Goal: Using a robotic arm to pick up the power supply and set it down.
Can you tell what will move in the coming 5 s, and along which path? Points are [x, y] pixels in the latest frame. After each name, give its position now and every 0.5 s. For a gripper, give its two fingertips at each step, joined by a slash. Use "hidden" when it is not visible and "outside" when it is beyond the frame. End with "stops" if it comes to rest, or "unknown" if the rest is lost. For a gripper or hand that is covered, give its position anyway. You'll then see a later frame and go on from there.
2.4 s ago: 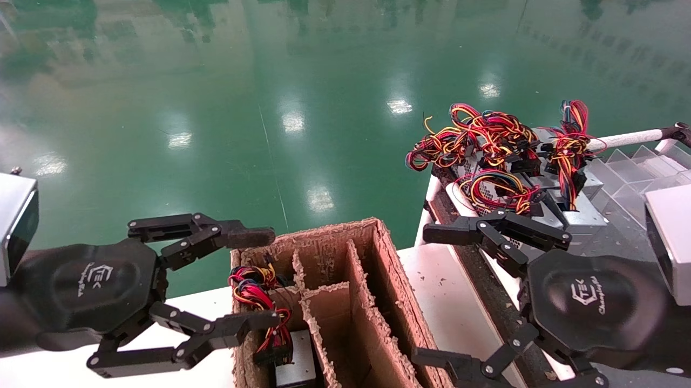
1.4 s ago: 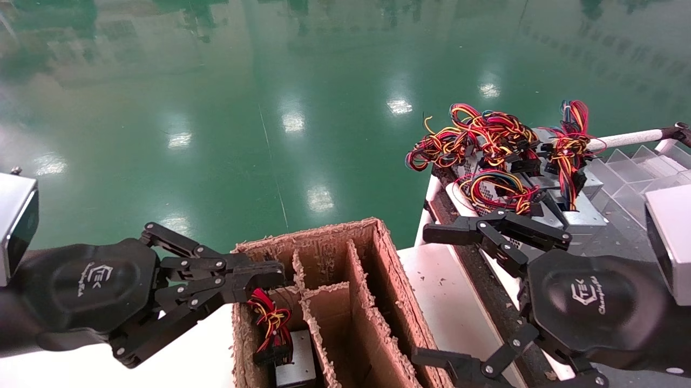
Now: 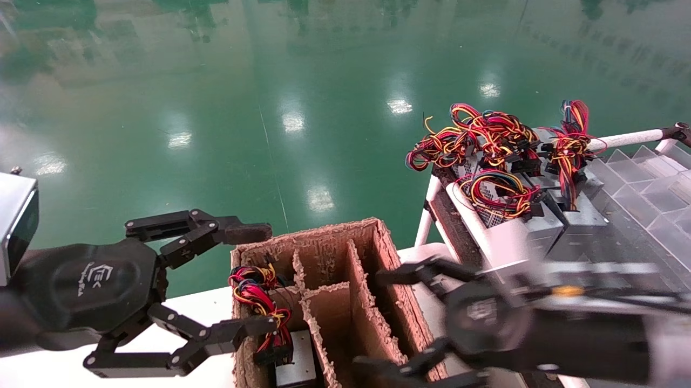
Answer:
grey power supply with coloured cables: [287, 357] [287, 357] [287, 357] [287, 357] [287, 357] [287, 356] [286, 354] [284, 346] [287, 318] [326, 254] [449, 137]
robot's left gripper: [277, 313]/[277, 241] [264, 335]/[267, 227] [261, 340]/[263, 224] stops
robot's right gripper: [362, 357]/[379, 287] [313, 352]/[338, 292] [270, 346]/[299, 293] [233, 355]/[268, 303] [225, 346]/[261, 302] [226, 332]/[253, 302] [232, 316]/[243, 304] [239, 297]/[243, 293] [256, 248]/[260, 245] [337, 150]/[341, 147] [461, 12]/[465, 11]

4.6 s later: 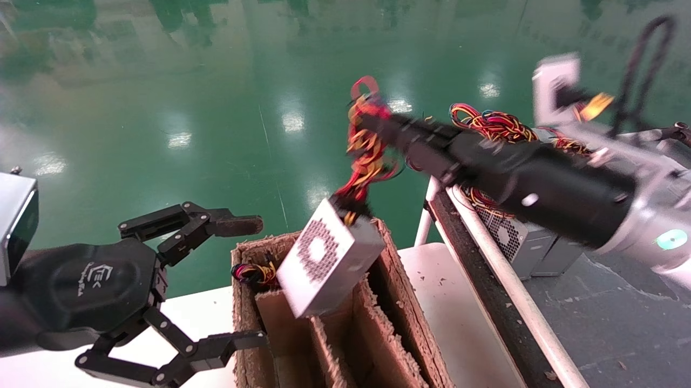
grey power supply with coloured cables: [336, 239] [477, 111] [542, 85] [664, 106] [675, 192] [637, 227] [610, 219] [598, 219] stops
robot's right gripper: [360, 126]/[364, 124] outside outside outside outside outside [634, 125]/[637, 125] [614, 133]/[617, 133] [616, 145]/[622, 144] [616, 141]/[632, 134] [576, 152]/[600, 131]

